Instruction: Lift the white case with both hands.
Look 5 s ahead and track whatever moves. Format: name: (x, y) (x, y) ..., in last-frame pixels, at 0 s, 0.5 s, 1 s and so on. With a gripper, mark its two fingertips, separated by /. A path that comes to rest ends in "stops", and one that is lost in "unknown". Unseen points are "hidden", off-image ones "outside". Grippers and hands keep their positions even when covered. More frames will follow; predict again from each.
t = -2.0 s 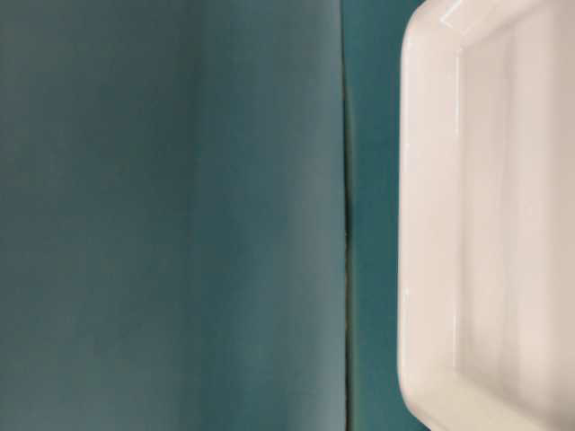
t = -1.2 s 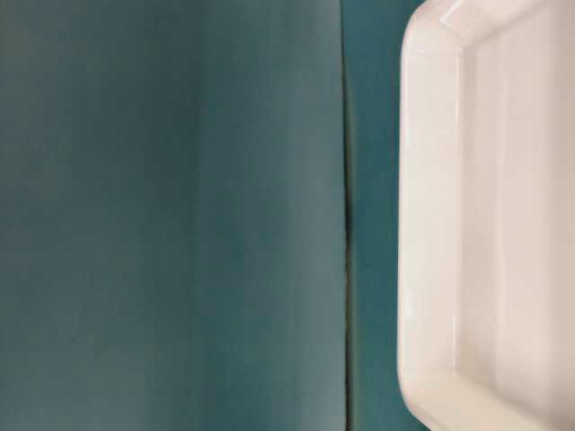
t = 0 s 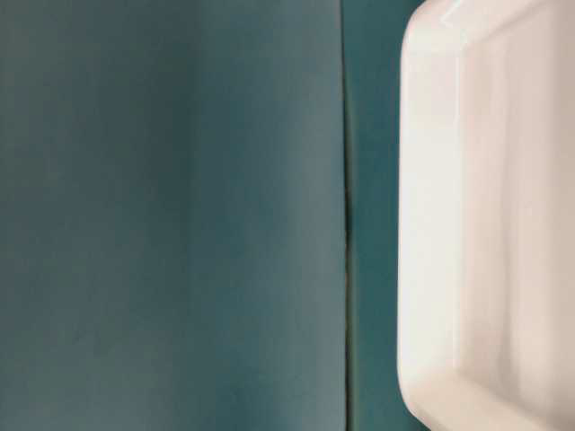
white plastic case: (503, 214) (503, 214) (503, 214) (503, 214) (502, 211) (484, 206) (395, 208) (186, 207) (90, 206) (13, 205) hidden
left gripper: outside outside (445, 412)/(433, 429) (453, 406)/(443, 429) (474, 413)/(466, 429) (451, 411)/(450, 429) (342, 429)/(342, 429) outside outside outside outside
right gripper: outside outside (436, 8)/(430, 0) (451, 29)/(446, 0) (483, 8)/(478, 0) outside outside outside outside outside outside

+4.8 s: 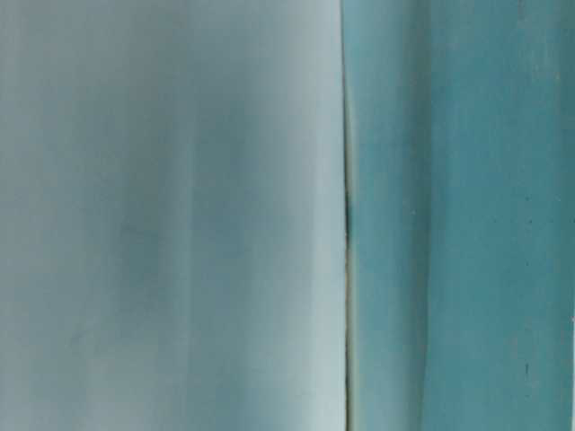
white plastic case: hidden hidden (20, 205) (187, 214) (349, 215) (433, 215) (475, 213) (491, 215) (499, 218) (498, 219) (491, 217)
left gripper: outside outside outside outside outside outside (455, 429)/(453, 429) (463, 429)/(461, 429) (469, 429)/(468, 429) (468, 429)/(466, 429) (460, 429)/(456, 429)
right gripper: outside outside outside outside outside (420, 10)/(420, 0) (431, 6)/(431, 0) (460, 10)/(460, 0) (477, 15)/(477, 0) (478, 14)/(478, 0) (462, 8)/(459, 0)

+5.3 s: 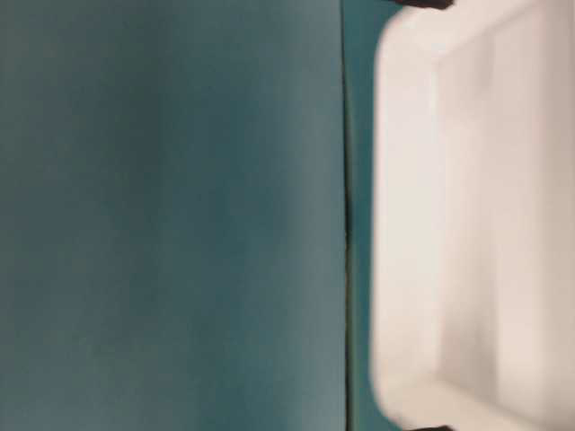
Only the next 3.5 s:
right gripper: (452, 4)/(447, 0) outside (255, 13)/(252, 0) outside outside outside outside outside

